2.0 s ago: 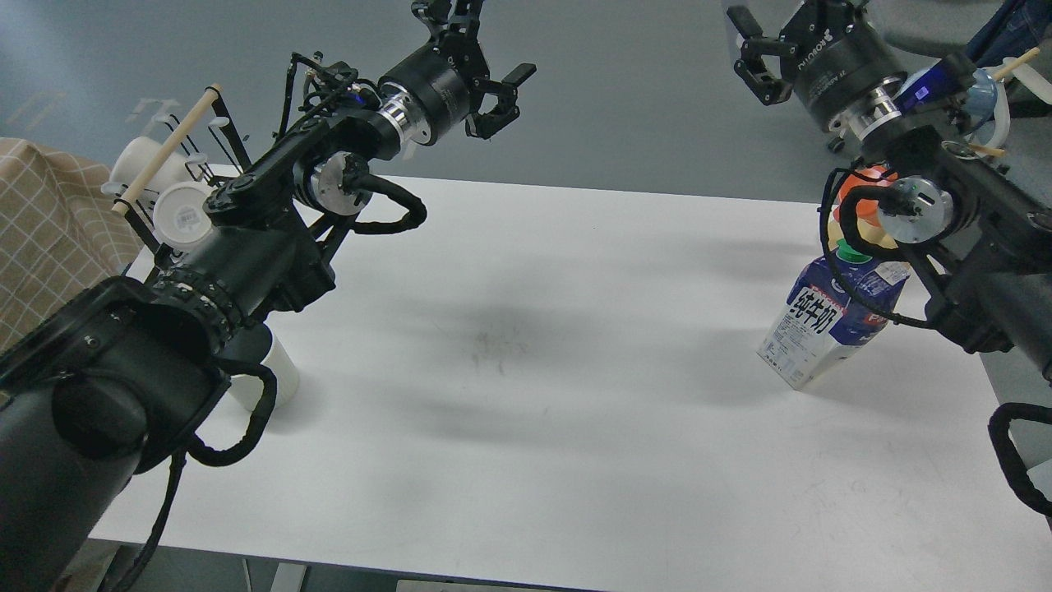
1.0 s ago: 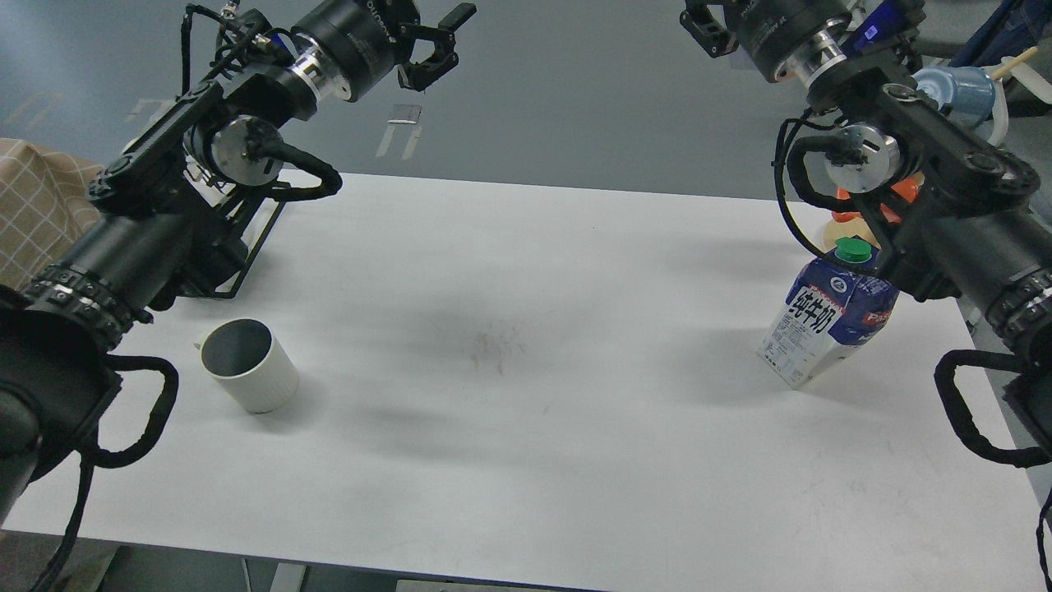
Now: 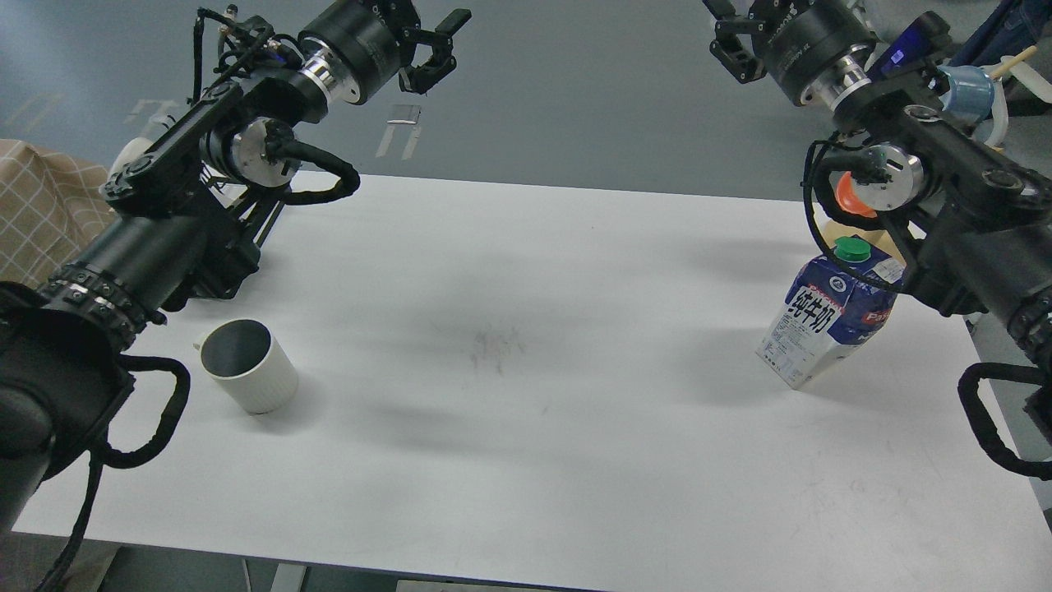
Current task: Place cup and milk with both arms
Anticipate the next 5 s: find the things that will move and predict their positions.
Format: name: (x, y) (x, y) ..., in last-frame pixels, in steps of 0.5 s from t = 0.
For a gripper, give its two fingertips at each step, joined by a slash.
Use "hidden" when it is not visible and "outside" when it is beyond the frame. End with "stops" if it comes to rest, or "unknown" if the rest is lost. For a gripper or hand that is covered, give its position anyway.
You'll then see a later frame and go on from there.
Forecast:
white cup with dark interior: (250, 365) (250, 365) (250, 365) (250, 365) (250, 365) (250, 365) (250, 365) (248, 366) (246, 368) (252, 356) (283, 331)
robot's left gripper: outside/(463, 6) outside/(455, 5) outside/(465, 46) (358, 159)/(317, 192) (200, 231)/(135, 239) (225, 304)/(162, 297) (229, 356)/(167, 351) (244, 355)/(185, 351) (221, 356)/(219, 355) (216, 356)/(216, 356) (236, 323)/(236, 323)
robot's right gripper: outside outside outside outside/(681, 15) outside/(679, 50) outside/(672, 52) outside/(674, 51) outside/(677, 54) stops

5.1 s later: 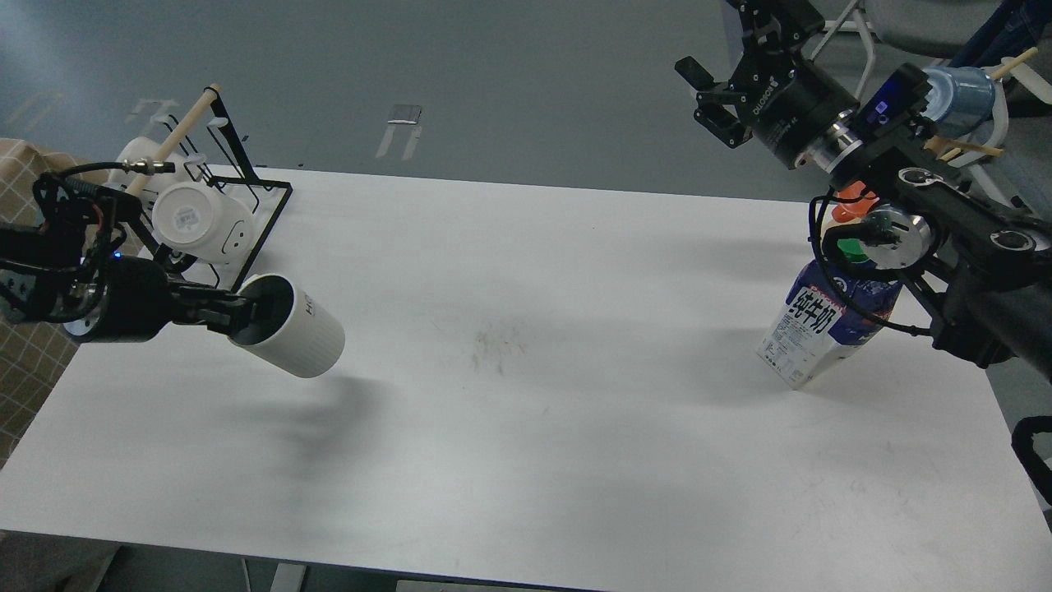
white cup with dark interior: (289, 326) (425, 308) (491, 316) (503, 330) (488, 350) stops
robot's left gripper: (259, 312)/(259, 312) (408, 288)/(408, 288) (483, 293)/(483, 293) (495, 308)/(495, 308) (482, 328)/(482, 328) (490, 335)/(473, 317) (500, 336)/(458, 294) (524, 236)/(473, 199) outside/(439, 38) outside outside
robot's right gripper: outside/(680, 61) outside/(680, 59) outside/(677, 51) outside outside outside outside outside outside (972, 84)/(1024, 80) (948, 318)/(1011, 278)

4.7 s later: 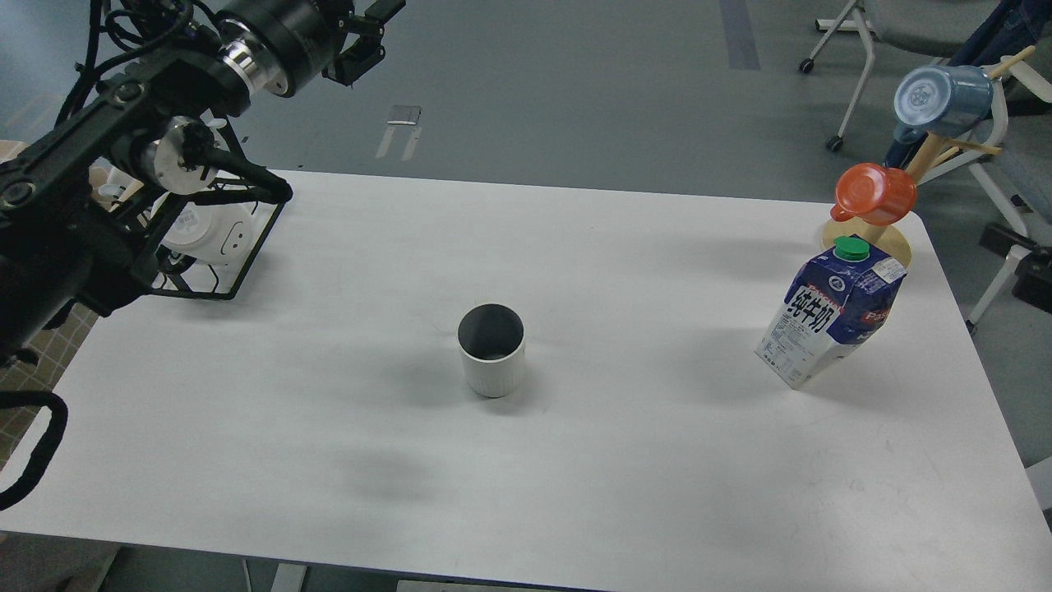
blue and white milk carton: (830, 314) (830, 314) (830, 314) (830, 314) (824, 313) (822, 278) (742, 260) (640, 271) (589, 286) (572, 293) (562, 296)
robot's left gripper: outside outside/(408, 8) outside/(413, 8) outside/(415, 13) outside/(413, 23) outside/(416, 28) outside/(417, 30) outside/(425, 33) stops
robot's right gripper: (988, 205)/outside (913, 349)/(970, 313) (856, 342)/(909, 308) (821, 337)/(869, 306) (811, 308)/(815, 306) (829, 294)/(829, 294) (749, 272)/(749, 272) (646, 273)/(646, 273) (589, 289)/(589, 289) (572, 306)/(586, 289) (573, 323)/(610, 279)

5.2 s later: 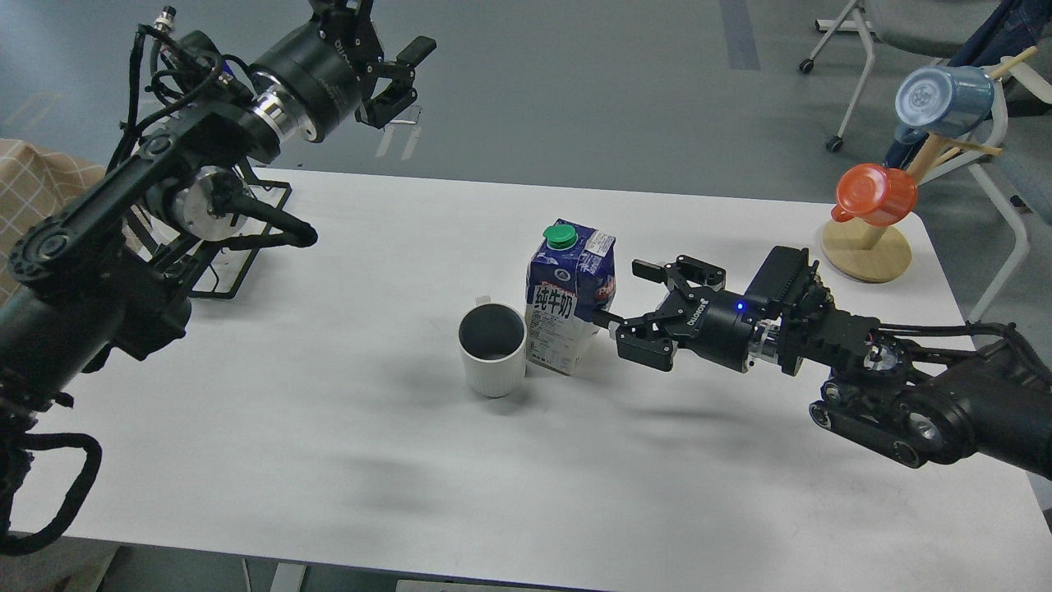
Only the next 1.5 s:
robot's left gripper: outside/(426, 33) outside/(427, 34) outside/(418, 31) outside
robot's right gripper: (593, 319)/(630, 276) (687, 337)/(723, 293) outside outside

